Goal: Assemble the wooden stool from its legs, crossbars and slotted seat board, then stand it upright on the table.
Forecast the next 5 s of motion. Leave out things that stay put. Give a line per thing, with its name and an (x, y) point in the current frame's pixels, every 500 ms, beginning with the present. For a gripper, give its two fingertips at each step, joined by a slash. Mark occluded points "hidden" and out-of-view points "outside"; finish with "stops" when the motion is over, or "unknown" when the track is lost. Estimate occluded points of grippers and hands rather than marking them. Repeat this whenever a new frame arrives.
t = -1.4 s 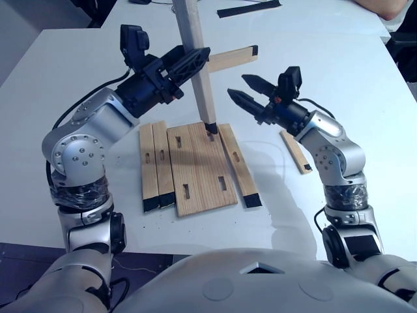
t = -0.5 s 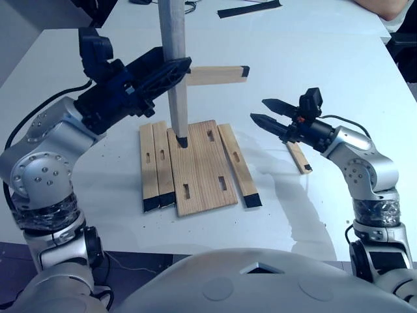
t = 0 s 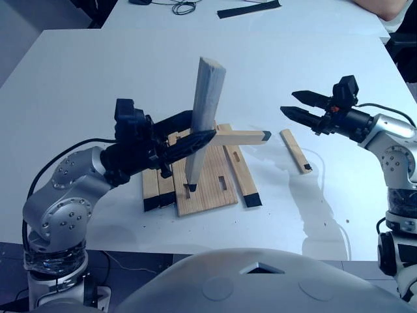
wooden leg with black tip: (203, 124) (204, 135) (204, 146) (203, 154) (197, 158) (186, 163) (172, 169) (159, 174) (148, 179) (140, 180) (151, 159)
short wooden crossbar: (242, 138) (240, 145) (238, 153) (236, 158) (232, 161) (225, 163) (217, 166) (209, 169) (201, 172) (193, 172) (192, 159)
left gripper: (216, 132)/(202, 112) (217, 143)/(203, 123) (217, 154)/(204, 134) (216, 163)/(203, 143) (210, 169)/(196, 148) (200, 176)/(187, 154) (190, 183)/(178, 162) (182, 190)/(170, 168) (179, 195)/(167, 170) (175, 197)/(163, 169) (174, 175)/(163, 149)

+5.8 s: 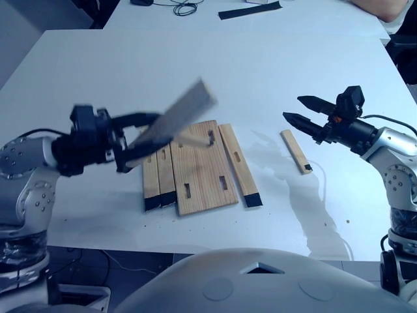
wooden leg with black tip: (168, 125) (174, 52) (202, 30) (222, 41) (229, 46) (228, 46) (227, 46) (235, 55) (244, 67) (246, 77) (242, 90)
short wooden crossbar: (192, 138) (213, 41) (252, 10) (275, 30) (284, 36) (284, 33) (283, 30) (290, 44) (298, 61) (302, 76) (300, 89)
left gripper: (173, 138)/(164, 116) (180, 40)/(167, 33) (211, 0)/(197, 0) (235, 0)/(221, 0) (243, 0)/(230, 0) (241, 0)/(228, 0) (239, 0)/(226, 0) (248, 22)/(233, 20) (258, 50)/(241, 45) (259, 82)/(243, 71) (262, 114)/(246, 93)
right gripper: (283, 113)/(297, 98) (258, 109)/(268, 97) (243, 82)/(248, 81) (232, 79)/(235, 84) (226, 80)/(229, 85) (221, 82)/(227, 86) (217, 84)/(225, 87) (225, 102)/(233, 96) (237, 124)/(243, 107) (248, 140)/(252, 120) (254, 154)/(257, 131)

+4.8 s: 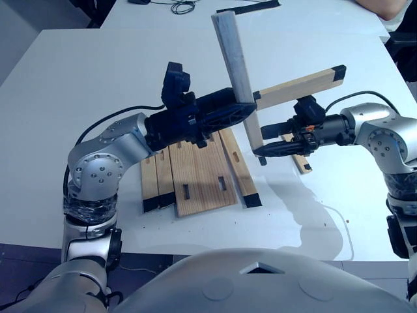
wooden leg with black tip: (242, 86) (241, 96) (242, 111) (242, 120) (242, 121) (240, 117) (240, 117) (239, 117) (233, 113) (205, 110) (169, 145)
short wooden crossbar: (300, 87) (300, 92) (300, 101) (299, 107) (298, 108) (296, 106) (296, 106) (294, 104) (287, 100) (259, 100) (223, 139)
left gripper: (257, 106)/(241, 89) (271, 127)/(253, 100) (274, 131)/(261, 106) (270, 126)/(261, 108) (268, 124)/(260, 108) (267, 125)/(257, 108) (272, 122)/(261, 104) (268, 118)/(258, 103) (261, 112)/(251, 98) (233, 107)/(225, 91) (200, 150)/(194, 127)
right gripper: (252, 152)/(255, 130) (256, 157)/(259, 134) (261, 164)/(262, 141) (264, 168)/(263, 146) (263, 168)/(263, 147) (262, 162)/(261, 143) (262, 162)/(261, 143) (261, 162)/(260, 139) (264, 161)/(263, 136) (281, 157)/(283, 135) (294, 154)/(300, 133)

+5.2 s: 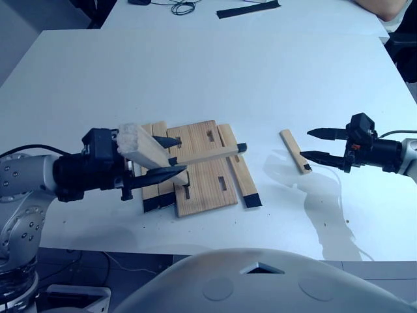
wooden leg with black tip: (155, 158) (151, 158) (152, 163) (150, 170) (148, 176) (148, 173) (148, 179) (151, 184) (154, 186) (158, 175) (163, 171)
short wooden crossbar: (208, 155) (199, 153) (201, 159) (201, 166) (201, 172) (204, 172) (202, 178) (203, 181) (205, 183) (206, 172) (211, 171)
slotted wooden seat board: (199, 168) (199, 168) (199, 168) (199, 169) (199, 171) (198, 172) (198, 172) (199, 171) (199, 170) (202, 166) (207, 162)
left gripper: (187, 167)/(182, 142) (180, 165)/(175, 142) (182, 172)/(177, 149) (181, 180)/(177, 156) (180, 186)/(176, 161) (181, 185)/(179, 160) (180, 191)/(177, 166) (182, 194)/(179, 169) (186, 197)/(182, 171) (189, 186)/(186, 164) (194, 185)/(192, 163)
right gripper: (299, 153)/(307, 132) (296, 154)/(304, 134) (294, 153)/(301, 132) (292, 155)/(300, 135) (291, 158)/(299, 137) (289, 159)/(298, 139) (288, 158)/(297, 137) (287, 157)/(296, 138) (285, 158)/(294, 138) (282, 157)/(290, 137) (281, 155)/(289, 135)

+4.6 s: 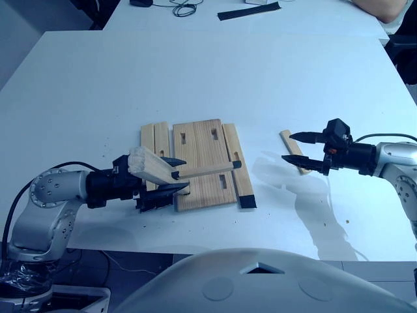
wooden leg with black tip: (158, 172) (164, 171) (173, 162) (174, 160) (170, 157) stops
short wooden crossbar: (207, 170) (212, 171) (219, 164) (220, 161) (217, 159) stops
slotted wooden seat board: (202, 165) (208, 161) (214, 156) stops
wooden leg with black tip: (147, 168) (147, 168) (147, 168) (147, 168) (147, 168) (147, 168) (146, 168) (144, 166) (142, 164) (162, 133) (197, 81)
wooden leg with black tip: (238, 166) (243, 166) (248, 164) stops
left gripper: (190, 183)/(186, 162) (195, 185)/(193, 163) (201, 176)/(200, 156) (201, 178)/(200, 157) (179, 174)/(172, 150) (158, 177)/(140, 158) (159, 182)/(141, 174) (153, 179)/(137, 172) (148, 176)/(133, 171) (164, 149)/(149, 141) (195, 106)/(180, 92)
right gripper: (281, 156)/(289, 136) (281, 155)/(289, 135) (278, 155)/(285, 135) (276, 155)/(283, 135) (279, 157)/(287, 138) (287, 159)/(298, 141) (291, 156)/(303, 138) (289, 156)/(301, 138) (287, 156)/(299, 138) (283, 135)/(293, 117) (277, 100)/(284, 82)

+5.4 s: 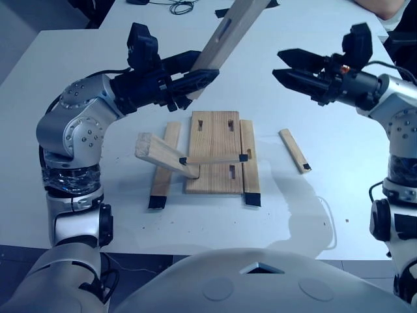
wooden leg with black tip: (225, 39) (255, 52) (262, 60) (262, 61) (263, 64) (271, 58) (309, 64) (308, 117) (293, 141) (282, 147) (277, 151)
left gripper: (220, 71)/(204, 53) (231, 95)/(219, 73) (232, 105)/(222, 83) (232, 106)/(222, 85) (232, 111)/(223, 88) (219, 101)/(210, 81) (174, 98)/(164, 78) (160, 149)/(159, 124) (169, 146)/(165, 123) (177, 141)/(169, 121) (177, 140)/(169, 121)
right gripper: (272, 72)/(277, 53) (265, 56)/(268, 38) (255, 65)/(249, 46) (245, 74)/(239, 53) (243, 71)/(239, 55) (249, 64)/(249, 48) (281, 78)/(283, 57) (280, 132)/(280, 110) (269, 156)/(270, 134) (260, 160)/(260, 138) (255, 164)/(257, 142)

